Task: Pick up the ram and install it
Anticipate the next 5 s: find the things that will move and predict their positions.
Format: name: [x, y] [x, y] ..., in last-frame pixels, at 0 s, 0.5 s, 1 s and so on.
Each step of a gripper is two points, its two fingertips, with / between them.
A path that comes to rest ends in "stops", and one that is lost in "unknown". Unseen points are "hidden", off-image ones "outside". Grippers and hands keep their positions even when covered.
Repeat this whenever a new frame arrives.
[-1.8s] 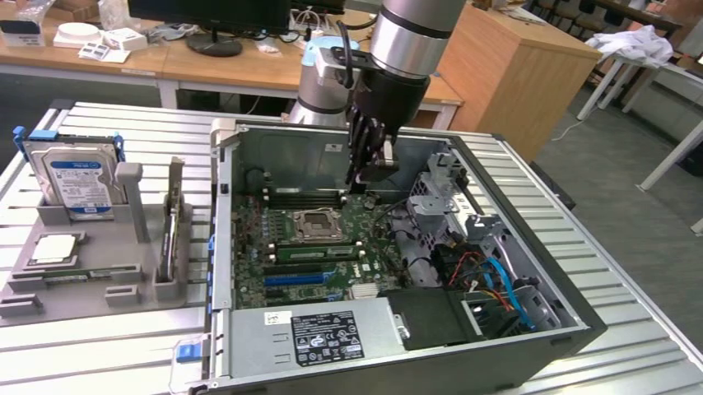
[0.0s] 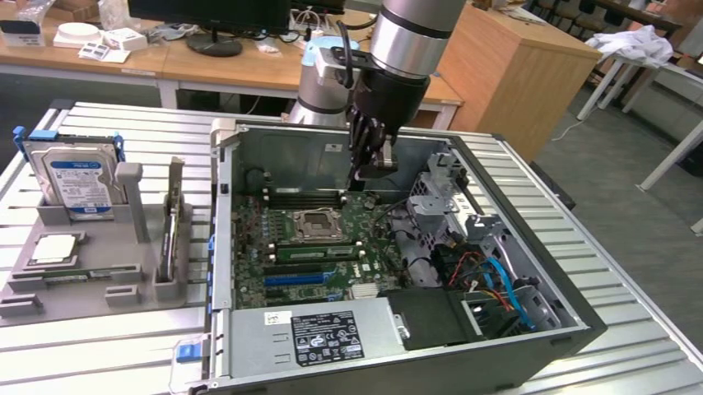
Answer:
gripper: [353, 188]/[353, 188] [353, 188]/[353, 188] [353, 188]/[354, 188] [361, 188]/[361, 188] [366, 188]/[366, 188] stops

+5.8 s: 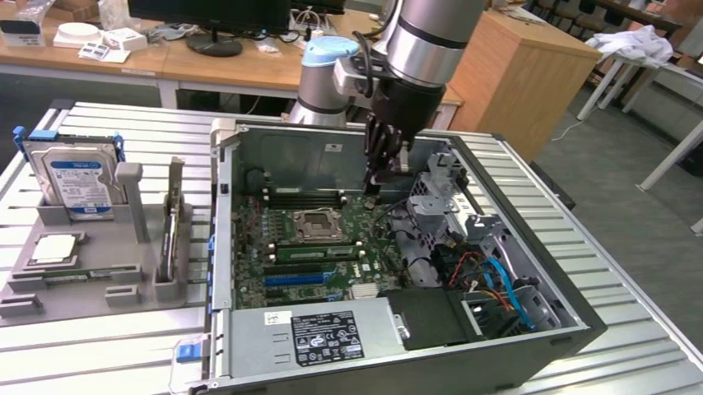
gripper: [368, 192]/[368, 192] [373, 192]/[373, 192] [373, 192]/[374, 192] [373, 194]/[373, 194] [372, 197]/[372, 197] [371, 201]/[371, 201] [370, 204]/[370, 205] [369, 207]/[369, 207] [368, 209]/[368, 209] stops

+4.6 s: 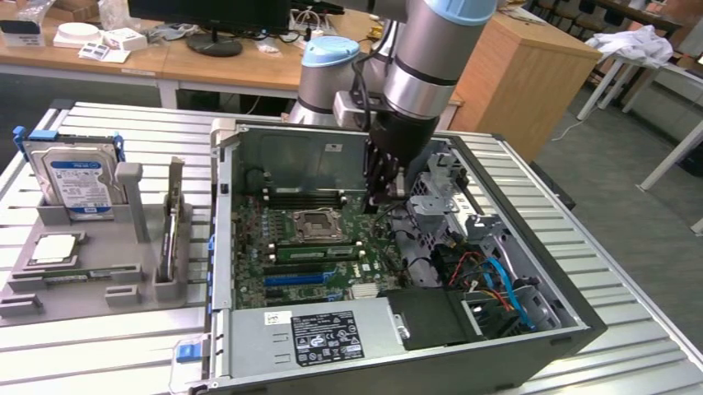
gripper: [367, 211]/[367, 211] [367, 213]/[367, 213] [366, 215]/[366, 215] [366, 216]/[366, 217] [365, 218]/[365, 218] [365, 219]/[365, 219] [364, 220]/[364, 221] stops

